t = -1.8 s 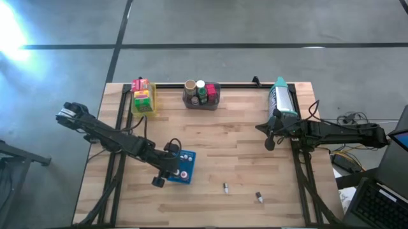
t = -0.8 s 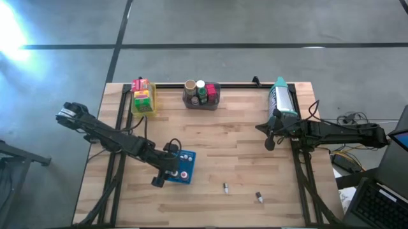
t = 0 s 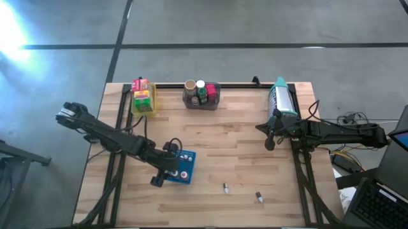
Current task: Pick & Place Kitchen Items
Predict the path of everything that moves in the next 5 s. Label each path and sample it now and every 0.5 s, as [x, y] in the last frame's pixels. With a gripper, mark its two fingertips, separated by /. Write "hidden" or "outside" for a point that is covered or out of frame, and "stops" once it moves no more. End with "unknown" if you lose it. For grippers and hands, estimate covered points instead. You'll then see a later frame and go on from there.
robot's left gripper: [178, 167]/[174, 177] [178, 167]/[174, 176] [185, 161]/[180, 171] [198, 146]/[196, 157] [202, 133]/[201, 144] [201, 131]/[201, 142] [198, 116]/[201, 127] [193, 110]/[196, 121] [178, 110]/[181, 120] [167, 117]/[170, 126] [165, 119]/[168, 128]

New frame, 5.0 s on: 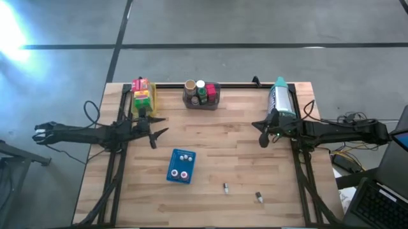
robot's right gripper: [251, 123]/[251, 123] [250, 121]/[250, 121] [245, 130]/[245, 129] [256, 149]/[258, 147] [257, 172]/[262, 169] [264, 196]/[270, 193] [258, 203]/[264, 201] [258, 207]/[265, 204] [259, 206]/[266, 203] [258, 205]/[264, 202] [256, 202]/[263, 199]

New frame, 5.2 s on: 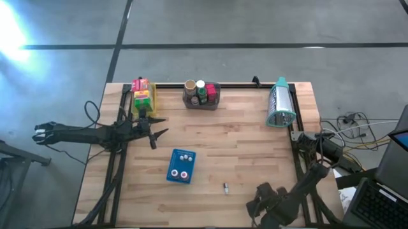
robot's right gripper: [256, 199]/[262, 197] [257, 199]/[261, 197] [258, 202]/[263, 199] [257, 202]/[262, 200] [256, 207]/[261, 204] [259, 200]/[265, 199] [256, 203]/[263, 200] [254, 199]/[262, 197] [257, 196]/[264, 194] [260, 194]/[264, 194] [263, 195]/[265, 195]

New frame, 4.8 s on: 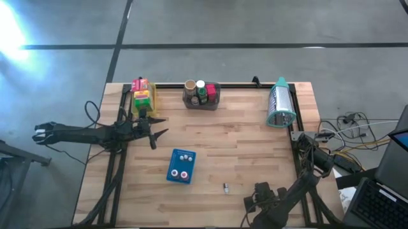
small white bottle with dark cap: hidden [261, 186] [261, 186] [261, 186] [260, 186] [261, 185] [262, 183] [264, 181] [260, 168] [245, 141] [232, 127]
robot's right gripper: [263, 195]/[264, 195] [264, 196]/[270, 194] [261, 204]/[267, 201] [262, 199]/[269, 195] [259, 193]/[264, 190] [259, 191]/[265, 188] [260, 189]/[264, 187] [261, 189]/[263, 187] [263, 172]/[265, 171] [246, 144]/[247, 143] [234, 130]/[235, 128]

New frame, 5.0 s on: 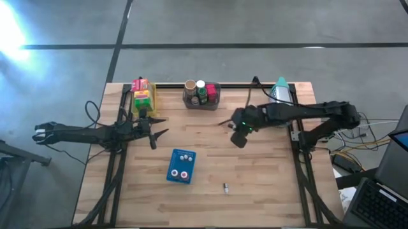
robot's right gripper: [234, 130]/[235, 128] [233, 129]/[233, 127] [235, 127]/[235, 125] [236, 128]/[236, 126] [236, 130]/[236, 128] [231, 132]/[230, 130] [225, 114]/[224, 113] [226, 110]/[224, 109] [221, 114]/[219, 114] [223, 113]/[221, 112] [224, 114]/[222, 114]

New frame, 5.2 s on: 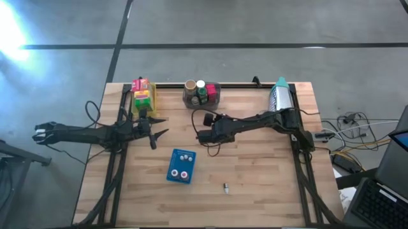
robot's right gripper: [225, 115]/[223, 114] [223, 116]/[221, 115] [227, 120]/[225, 119] [226, 123]/[223, 122] [225, 126]/[219, 124] [229, 122]/[222, 120] [231, 122]/[229, 115] [225, 133]/[226, 128] [234, 142]/[234, 141] [242, 132]/[242, 132] [250, 124]/[250, 124]

